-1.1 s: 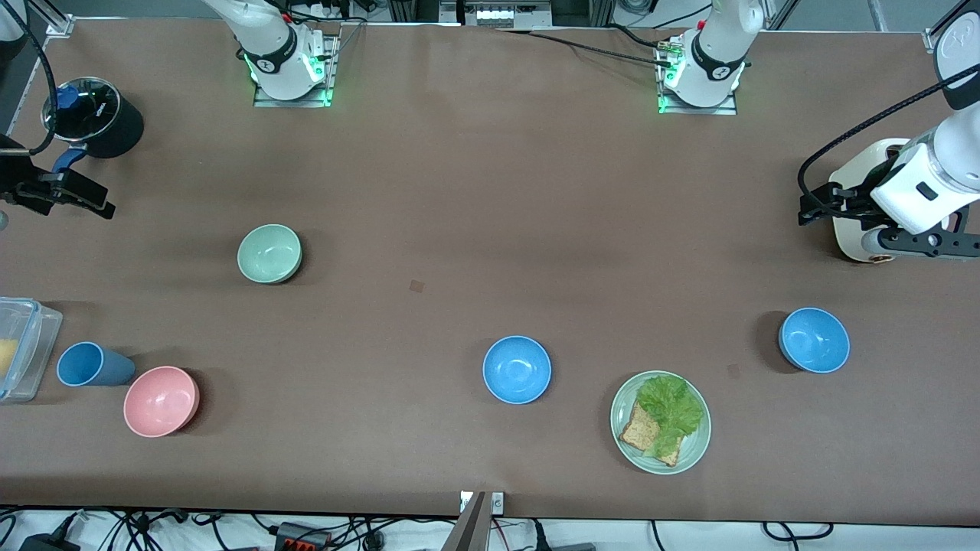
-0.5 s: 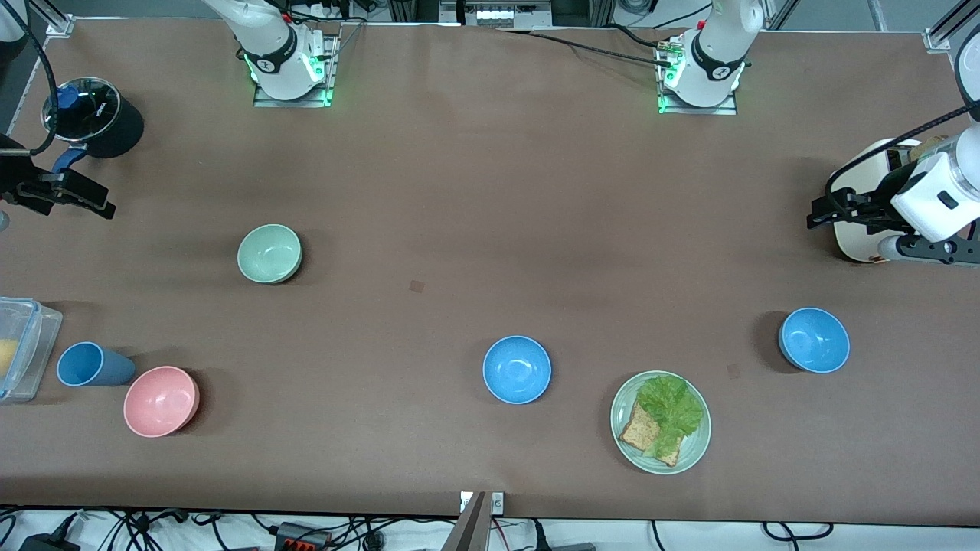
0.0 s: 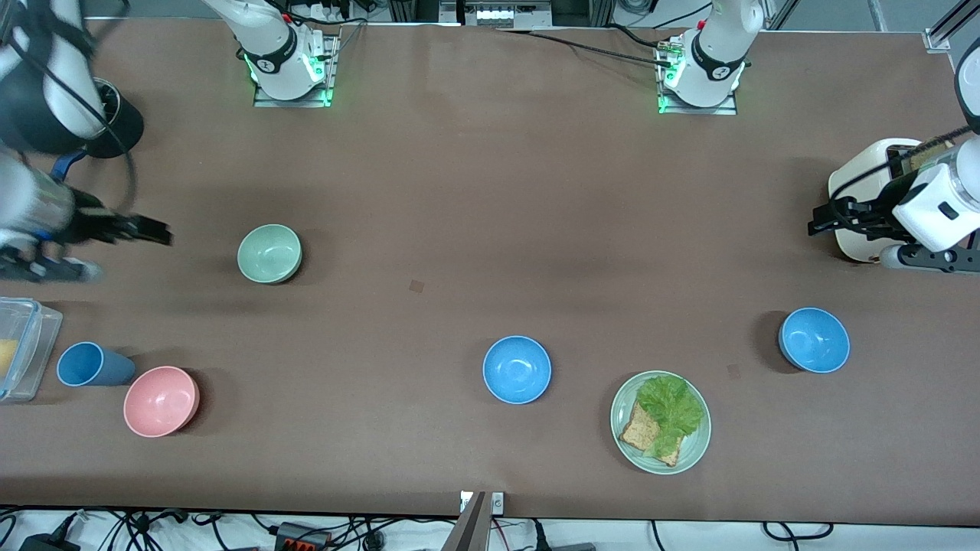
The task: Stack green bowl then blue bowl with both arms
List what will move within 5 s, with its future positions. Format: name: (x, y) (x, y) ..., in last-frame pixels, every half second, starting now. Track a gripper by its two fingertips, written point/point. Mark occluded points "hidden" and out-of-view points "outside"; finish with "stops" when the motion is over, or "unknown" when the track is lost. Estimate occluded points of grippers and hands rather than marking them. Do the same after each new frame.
green bowl: (269, 254) (269, 254) (270, 254) (272, 254) (303, 254) (411, 241) (487, 226) stops
blue bowl: (813, 340) (813, 340) (813, 340) (813, 340) (813, 340) (813, 340) (813, 340) (813, 340) (812, 340) (776, 323) (736, 304)
robot's left gripper: (812, 230)/(865, 235) (814, 235)/(866, 241) (817, 235)/(869, 242) (817, 235)/(870, 243) (817, 236)/(869, 244) (857, 269)/(903, 277) (842, 313)/(882, 322) (821, 326)/(859, 334) (824, 330)/(837, 334) (838, 334)/(840, 335) (811, 312)/(813, 312)
robot's right gripper: (116, 238)/(167, 240) (198, 269)/(240, 269) (223, 253)/(260, 252) (241, 252)/(251, 252) (257, 263)/(258, 263) (381, 254)/(382, 254) (457, 225)/(459, 225) (459, 222)/(466, 222) (425, 228)/(466, 233) (313, 272)/(361, 284) (248, 284)/(294, 303)

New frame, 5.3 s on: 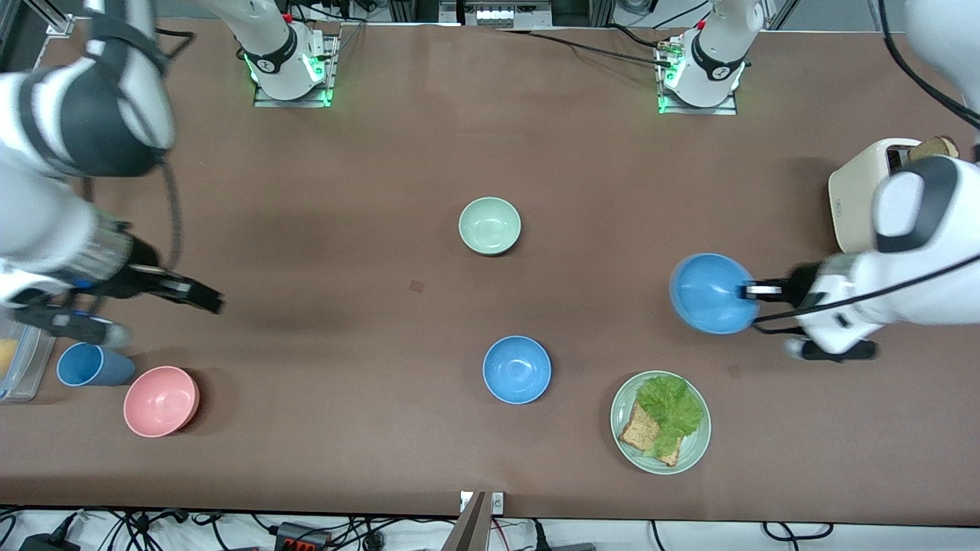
blue bowl: (714, 294) (570, 278) (505, 264) (493, 248) (490, 232) (487, 219) stops
robot's left gripper: (743, 292)/(745, 293) (596, 264)/(598, 263) (522, 253)/(524, 251) (518, 219)/(520, 218) (507, 200)/(509, 199) (511, 209)/(513, 208) (512, 224)/(524, 220) (532, 246)/(548, 240) (656, 279)/(680, 278) (738, 287)/(776, 295) (767, 280)/(821, 293)
robot's right gripper: (170, 291)/(220, 307) (45, 271)/(101, 276) (32, 241)/(94, 245) (56, 222)/(113, 226) stops

